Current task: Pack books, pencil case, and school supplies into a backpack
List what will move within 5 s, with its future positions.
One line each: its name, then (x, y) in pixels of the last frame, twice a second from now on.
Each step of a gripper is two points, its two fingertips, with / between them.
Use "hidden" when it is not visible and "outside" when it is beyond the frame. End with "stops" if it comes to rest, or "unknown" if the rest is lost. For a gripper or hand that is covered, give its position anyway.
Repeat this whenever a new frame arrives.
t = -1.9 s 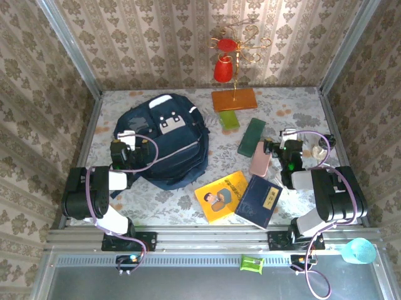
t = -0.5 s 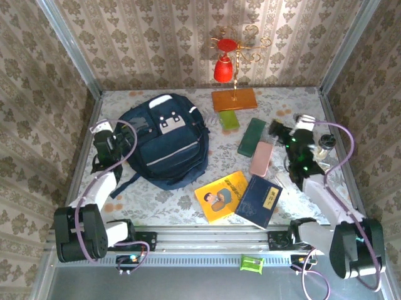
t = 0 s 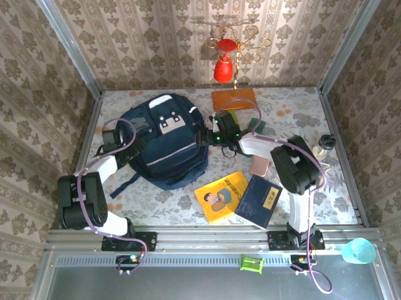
navy blue backpack: (164, 141) (167, 139) (162, 137) (161, 137) (164, 138) (170, 133) (174, 131) (175, 132) (175, 133) (169, 132) (167, 132)
left gripper: (140, 138)/(145, 145) (145, 131)/(150, 139) (145, 110)/(150, 118) (132, 116)/(138, 124) (152, 132)/(157, 140) (178, 143)/(180, 150) (184, 142)/(185, 147) (181, 143)/(181, 148) (182, 145)/(182, 149) (174, 151)/(176, 159) (177, 155)/(179, 164)
right gripper: (196, 133)/(197, 144) (201, 135)/(200, 145) (176, 155)/(175, 163) (200, 129)/(200, 138) (201, 129)/(199, 135) (200, 119)/(198, 125) (201, 115)/(198, 121) (200, 122)/(198, 128) (197, 120)/(194, 127) (193, 127)/(190, 133) (190, 128)/(187, 134)

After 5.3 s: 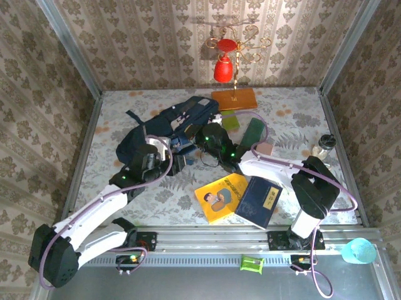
left gripper: (184, 156)/(185, 165) (177, 145)/(179, 153) (174, 142)/(176, 150) (175, 141)/(178, 150) (176, 143)/(179, 151) (175, 138)/(178, 146) (174, 137)/(176, 146) (172, 137)/(175, 145) stops
right gripper: (189, 126)/(185, 132) (190, 122)/(185, 129) (189, 121)/(184, 128) (186, 119)/(181, 126) (182, 117)/(177, 124) stops

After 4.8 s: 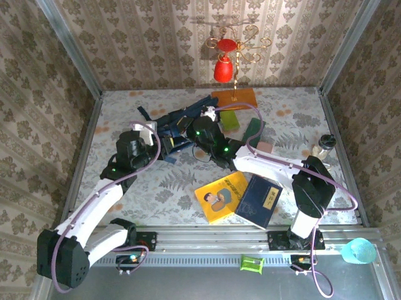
navy blue backpack: (167, 129) (167, 129) (167, 129) (168, 129) (170, 128) (179, 126) (181, 125) (182, 126) (184, 128) (187, 128) (188, 129)
left gripper: (171, 138)/(174, 146) (170, 139)/(172, 147) (168, 141)/(170, 149) (165, 143)/(167, 152) (161, 146)/(164, 154) (154, 150)/(156, 158) (155, 152)/(158, 161) (158, 155)/(161, 164) (162, 158)/(164, 166) (163, 160)/(165, 168) (162, 162)/(164, 170)
right gripper: (182, 118)/(177, 124) (182, 117)/(177, 124) (182, 118)/(178, 124) (182, 118)/(178, 125) (185, 119)/(182, 126) (196, 121)/(193, 128) (203, 120)/(201, 128) (203, 127)/(200, 135) (196, 142)/(193, 151) (196, 147)/(193, 155) (200, 144)/(198, 151)

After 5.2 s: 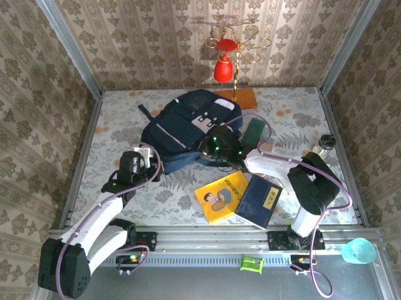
navy blue backpack: (189, 129) (176, 131) (163, 134) (150, 136) (156, 135) (162, 134) (167, 132) (170, 131) (171, 130) (177, 128) (178, 131)
left gripper: (162, 163)/(164, 171) (163, 164)/(165, 172) (165, 166)/(166, 174) (167, 168)/(168, 176) (169, 167)/(170, 176) (171, 167)/(171, 175) (175, 165)/(176, 174) (182, 164)/(183, 172) (181, 165)/(181, 173) (175, 164)/(175, 172) (182, 165)/(182, 173)
right gripper: (202, 142)/(199, 150) (195, 137)/(193, 145) (189, 132)/(188, 140) (182, 127)/(182, 136) (191, 129)/(191, 137) (201, 131)/(200, 139) (203, 135)/(202, 143) (198, 140)/(196, 148) (206, 140)/(205, 148) (214, 122)/(212, 130) (205, 141)/(203, 149)

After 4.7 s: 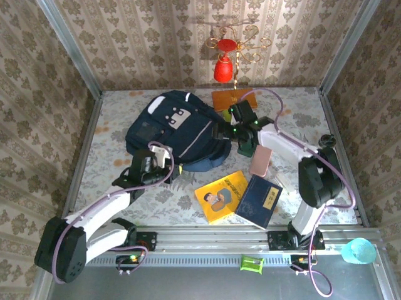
navy blue backpack: (178, 131) (177, 131) (173, 134) (176, 132) (174, 131) (172, 131) (174, 129) (177, 128) (169, 132) stops
left gripper: (180, 166)/(180, 174) (183, 165)/(183, 173) (174, 164)/(174, 172) (180, 166)/(180, 174) (182, 165)/(182, 173) (184, 164)/(184, 172) (175, 163)/(175, 171) (163, 166)/(165, 174) (161, 158)/(164, 167) (181, 156)/(183, 166) (207, 156)/(205, 166)
right gripper: (214, 128)/(212, 136) (200, 150)/(197, 158) (217, 143)/(214, 150) (219, 137)/(217, 144) (216, 136)/(213, 144) (212, 135)/(209, 143) (214, 135)/(211, 142) (217, 134)/(214, 142) (203, 147)/(201, 155) (206, 152)/(204, 160) (213, 154)/(212, 162)

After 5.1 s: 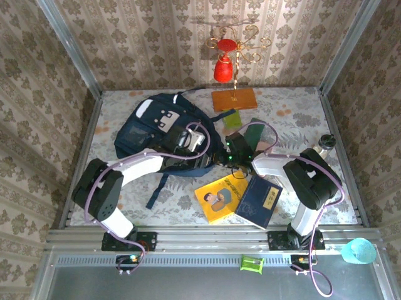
navy blue backpack: (169, 134) (169, 134) (169, 134) (165, 134) (160, 132) stops
left gripper: (212, 156)/(210, 166) (213, 156)/(210, 166) (204, 150)/(201, 159) (186, 142)/(186, 150) (174, 134)/(175, 142) (178, 128)/(180, 136) (195, 163)/(195, 174) (206, 171)/(206, 180) (213, 171)/(213, 180) (228, 187)/(224, 196) (249, 193)/(244, 201)
right gripper: (215, 154)/(214, 162) (216, 154)/(214, 162) (216, 154)/(214, 162) (217, 160)/(217, 169) (217, 173)/(220, 183) (218, 172)/(220, 182) (223, 171)/(225, 180) (221, 171)/(223, 180) (223, 171)/(225, 180) (240, 174)/(242, 184) (256, 189)/(258, 197)

